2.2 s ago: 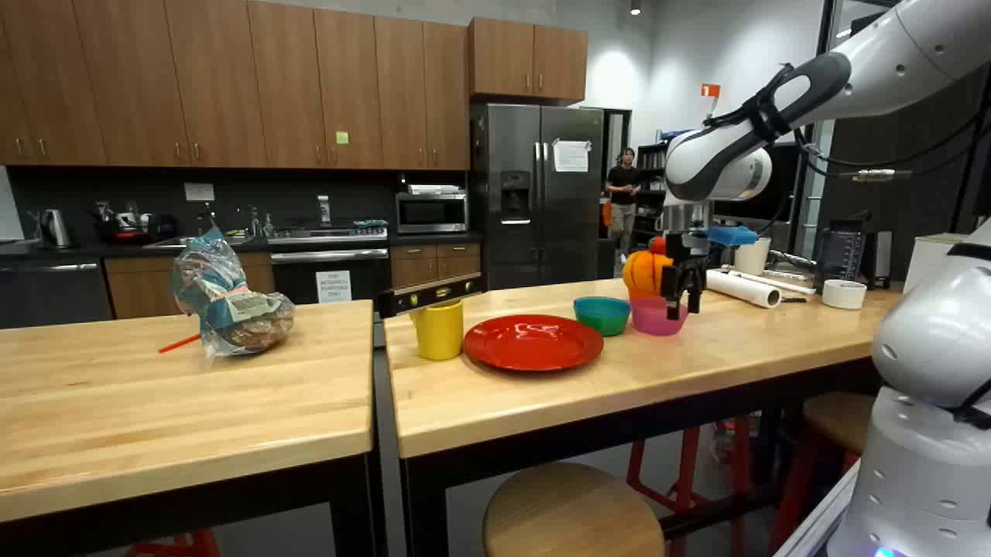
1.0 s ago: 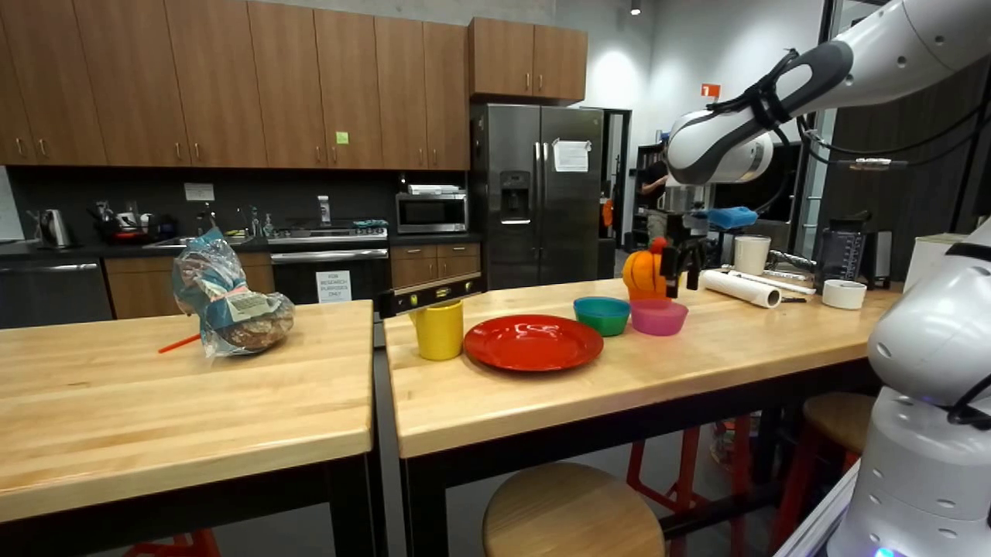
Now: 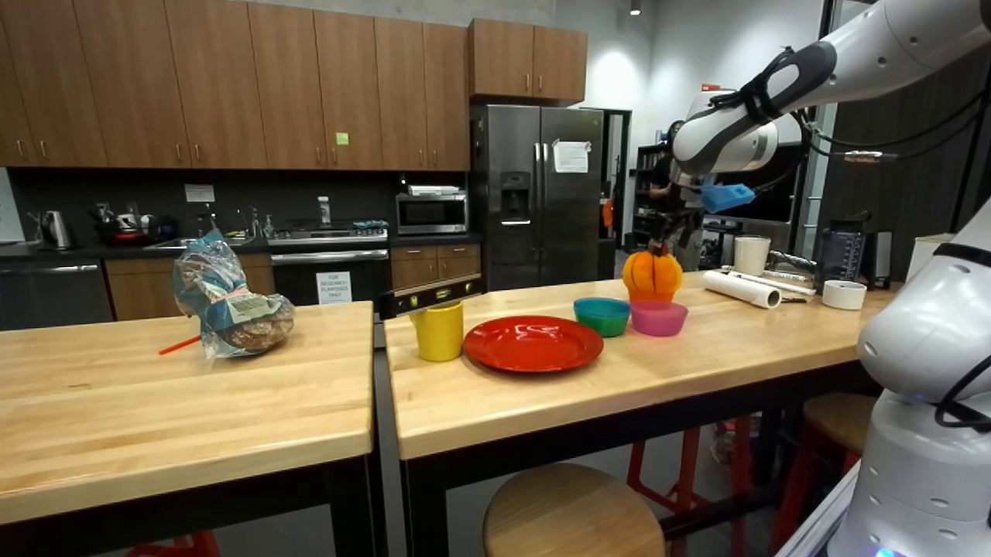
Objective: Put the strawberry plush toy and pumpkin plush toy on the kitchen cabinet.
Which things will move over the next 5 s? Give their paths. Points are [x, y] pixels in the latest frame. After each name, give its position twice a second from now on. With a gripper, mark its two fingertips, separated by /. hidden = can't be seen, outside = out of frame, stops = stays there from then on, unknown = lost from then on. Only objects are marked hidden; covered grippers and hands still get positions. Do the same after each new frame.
red strawberry plush toy: [658, 246] [658, 246] [658, 246] [662, 245] [691, 248] [717, 269] [726, 291] [725, 305] stops
gripper: [681, 248]/[657, 256] [671, 247]/[648, 254] [665, 251]/[652, 255] [669, 249]/[655, 252] [699, 249]/[684, 254] [729, 272]/[712, 276] [739, 296]/[720, 299] [738, 310]/[720, 313] [741, 303]/[710, 307] [726, 279]/[691, 282] [701, 264]/[670, 264]

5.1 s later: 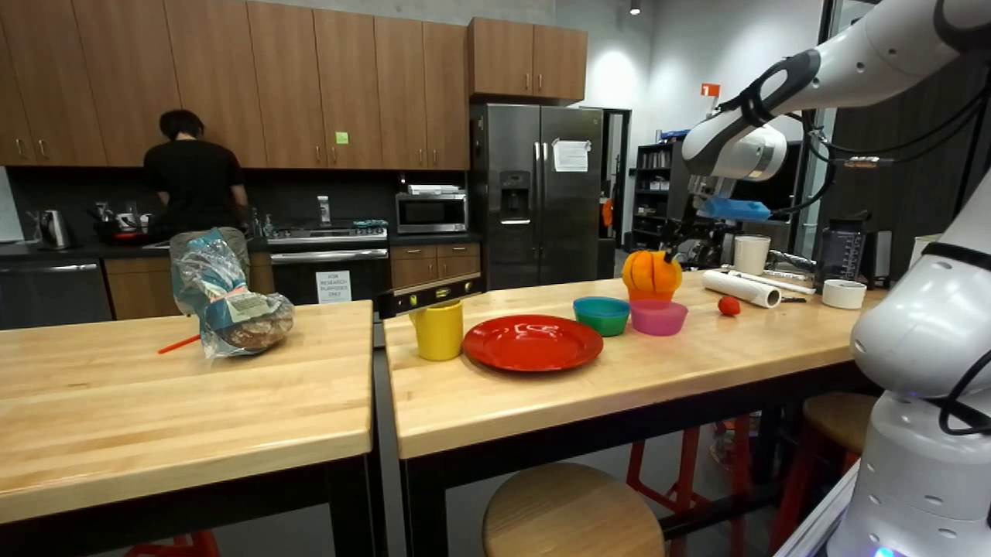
orange pumpkin plush toy: [652, 274] [651, 274] [650, 274] [649, 271] [644, 255] [622, 243] [597, 254] [580, 266] [564, 278] [556, 284] [556, 289]
gripper: [699, 264]/[668, 263] [683, 263]/[655, 264] [672, 273]/[654, 273] [663, 267]/[659, 268] [659, 249]/[656, 249] [636, 237]/[633, 237] [611, 250]/[608, 251] [595, 263]/[593, 264] [579, 273]/[576, 274] [571, 279]/[568, 280] [574, 276]/[564, 281]

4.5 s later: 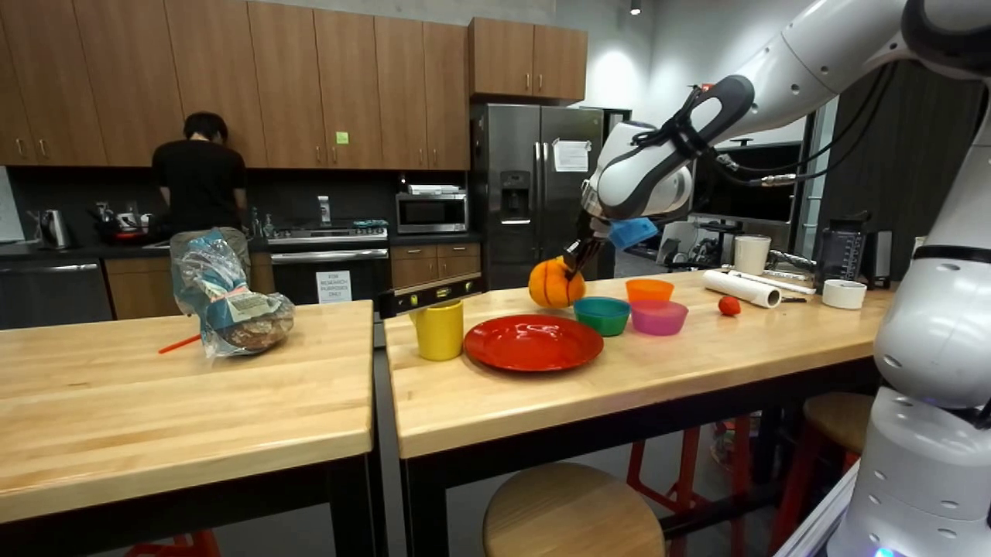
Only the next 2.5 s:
gripper: [571, 278]/[569, 279] [573, 277]/[565, 281] [591, 259]/[571, 267] [625, 256]/[602, 263] [665, 259]/[641, 266] [696, 263]/[671, 270]

